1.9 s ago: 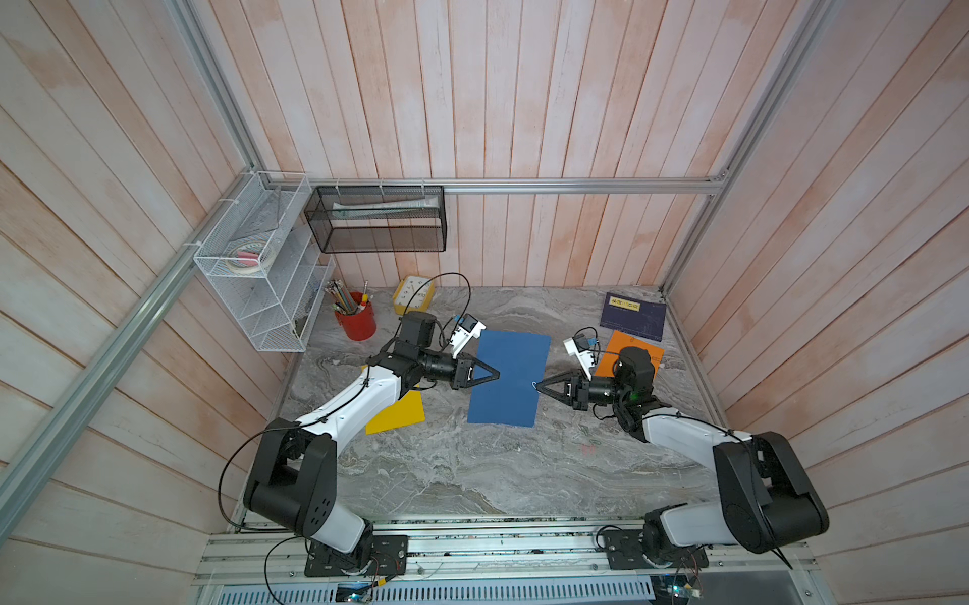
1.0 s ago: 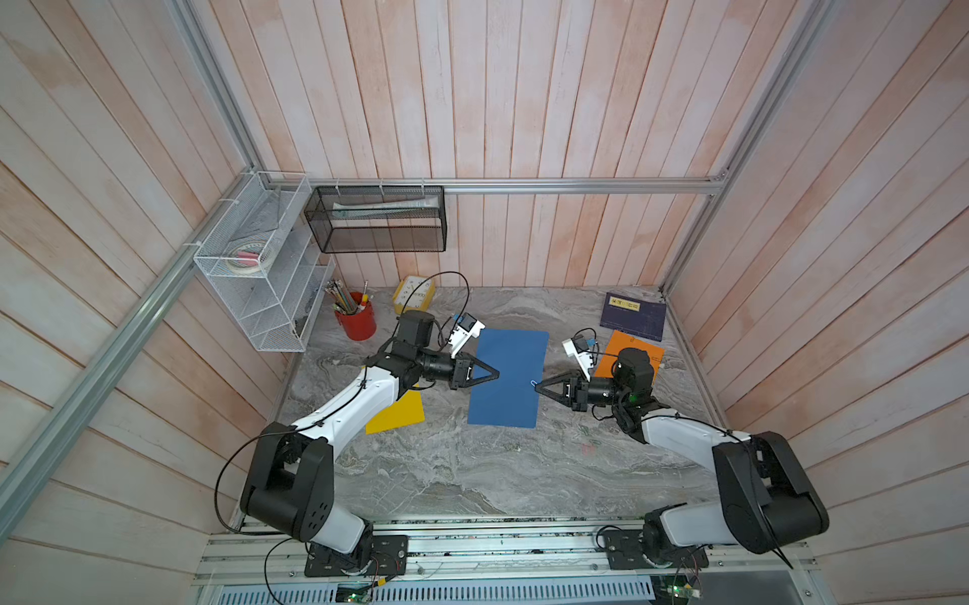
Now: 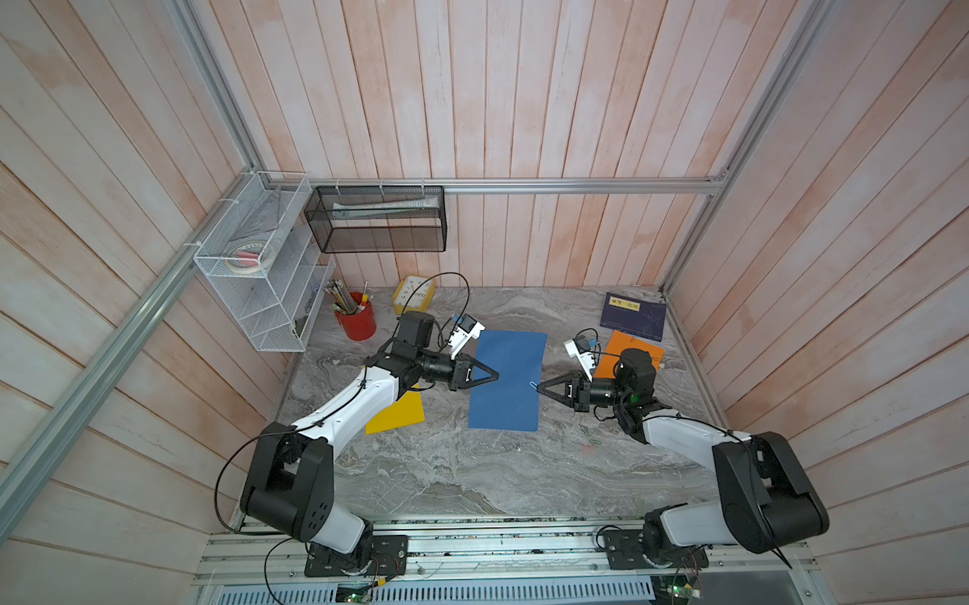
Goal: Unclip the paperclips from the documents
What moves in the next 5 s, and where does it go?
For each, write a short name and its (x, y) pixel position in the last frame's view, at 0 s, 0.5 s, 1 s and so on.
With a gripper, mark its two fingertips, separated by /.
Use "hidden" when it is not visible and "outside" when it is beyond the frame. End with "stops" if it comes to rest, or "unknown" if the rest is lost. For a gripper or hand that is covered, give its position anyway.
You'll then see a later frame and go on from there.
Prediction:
white paperclip: (535, 384) (535, 386) (535, 386) (535, 386) (538, 387) (541, 388) (551, 407) (563, 430) (571, 448) stops
robot's right gripper: (538, 388)/(538, 387) (539, 388)/(539, 387) (539, 388)/(539, 388) (539, 389)/(539, 388) (542, 388)/(542, 388) (545, 389)/(545, 389) (556, 395)/(556, 395) (568, 433)/(568, 433) (572, 447)/(573, 447) (572, 448)/(576, 450) (570, 431)/(579, 435)

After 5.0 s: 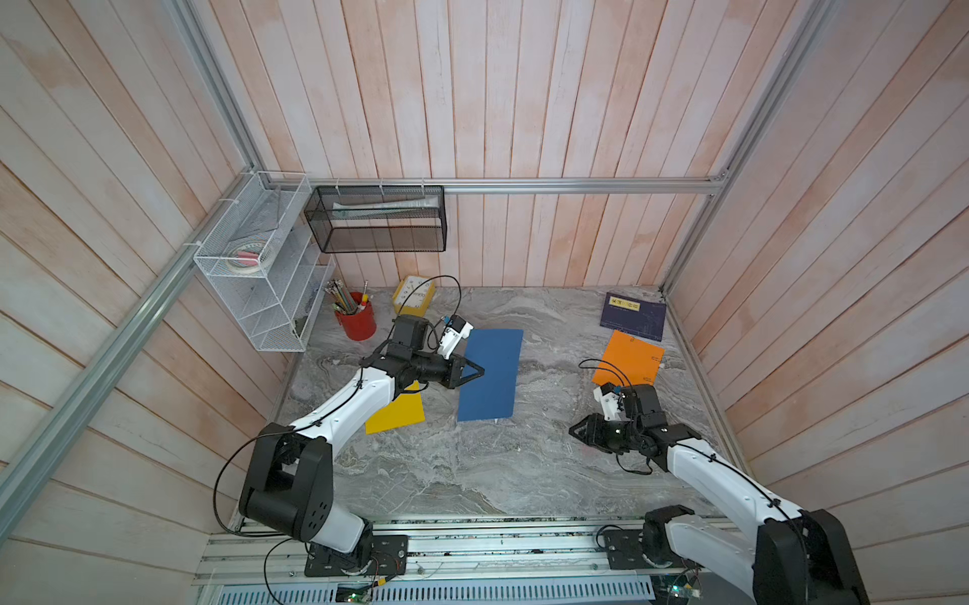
blue paper document: (491, 374) (462, 383) (431, 387) (427, 391) stops
orange paper document: (628, 365) (628, 365) (628, 365) (628, 365) (628, 365) (628, 365) (626, 366) (618, 371) (582, 388) (545, 405) (516, 419)
robot's left gripper: (483, 372)/(483, 372) (456, 379)/(456, 379) (419, 385)/(420, 384) (397, 392)/(409, 390) (385, 381)/(404, 378) (415, 364)/(435, 361) (435, 357)/(456, 354) (438, 359)/(459, 356) stops
robot's right gripper: (570, 431)/(579, 435) (563, 416)/(576, 421) (561, 417)/(574, 422) (560, 416)/(573, 421) (572, 395)/(588, 402) (604, 368)/(624, 378) (615, 352)/(636, 360) (599, 356)/(619, 360) (532, 360)/(551, 359) (500, 397)/(518, 395) (500, 410)/(518, 410)

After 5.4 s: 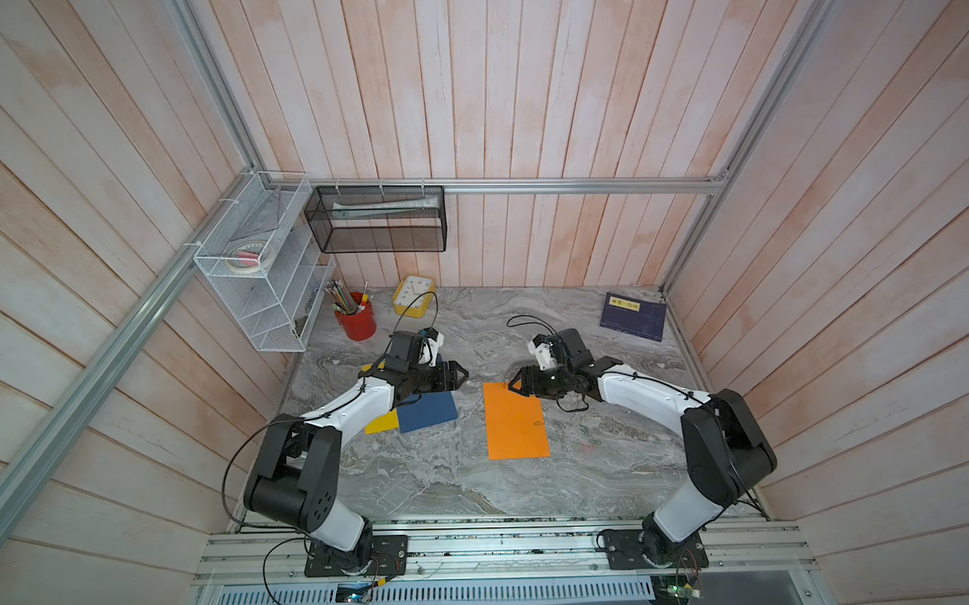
orange paper document: (516, 419) (516, 419) (516, 419) (516, 419) (516, 419) (513, 417) (512, 417) (511, 417) (511, 415) (512, 404) (515, 394)
robot's left gripper: (446, 378)/(468, 375) (474, 404)/(496, 402) (479, 407)/(499, 404) (481, 407)/(497, 404) (484, 406)/(500, 404) (484, 406)/(500, 404) (485, 406)/(501, 403) (491, 406)/(507, 403) (497, 404)/(505, 402) (501, 390)/(507, 389) (508, 381)/(513, 380)
robot's right gripper: (510, 387)/(528, 389) (537, 396)/(556, 400) (534, 406)/(553, 410) (532, 410)/(547, 413) (527, 408)/(542, 411) (521, 408)/(537, 410) (520, 408)/(536, 410) (513, 409)/(528, 411) (514, 410)/(528, 413) (538, 392)/(550, 397) (534, 381)/(543, 383)

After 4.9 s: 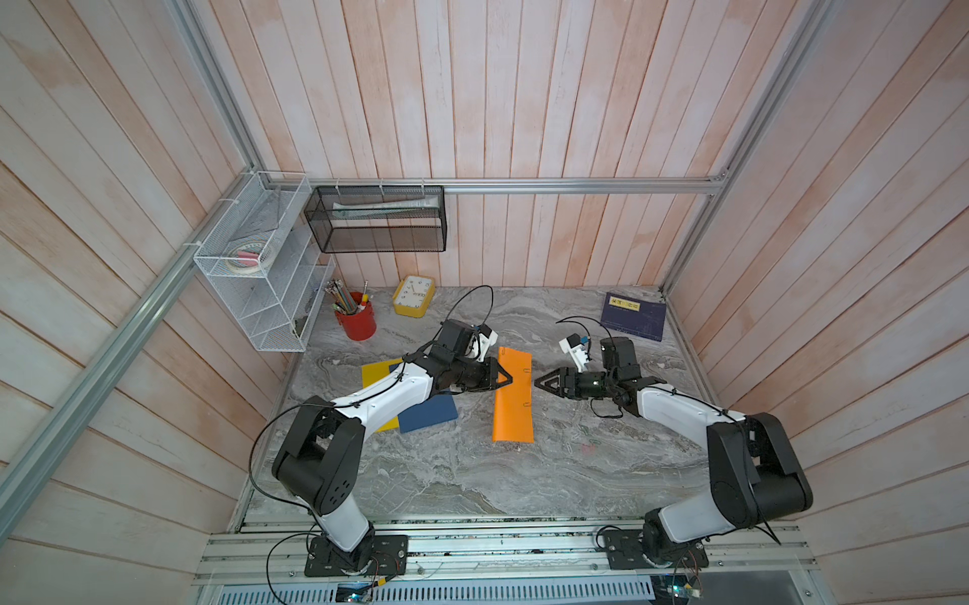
robot's left gripper: (507, 381)/(512, 380) (514, 377)/(518, 376) (516, 377)/(520, 376) (509, 376)/(522, 375) (491, 357)/(508, 357) (493, 363)/(508, 365) (500, 361)/(512, 363) (506, 361)/(511, 362) (509, 363)/(512, 364) (509, 364)/(509, 365) (504, 361)/(504, 361)
robot's right gripper: (535, 383)/(545, 385) (527, 380)/(531, 380) (525, 381)/(526, 381) (529, 380)/(529, 380) (535, 377)/(535, 377) (537, 375)/(537, 375) (536, 373)/(536, 373) (534, 374)/(534, 374) (529, 377)/(529, 377) stops

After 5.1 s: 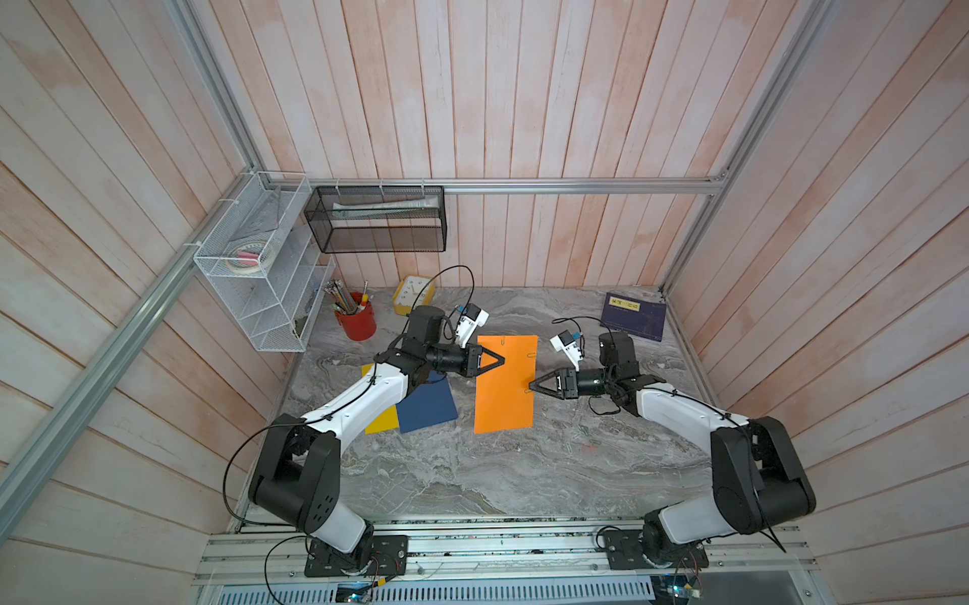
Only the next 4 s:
orange paper document: (506, 384) (498, 392) (500, 404) (501, 413) stops
robot's left gripper: (503, 361)/(504, 361) (500, 371)/(500, 371) (505, 386)/(505, 386) (508, 397)/(508, 397) stops
robot's right gripper: (530, 385)/(533, 385) (535, 380)/(543, 376) (531, 357)/(537, 347) (515, 370)/(516, 362) (514, 376)/(513, 371) stops

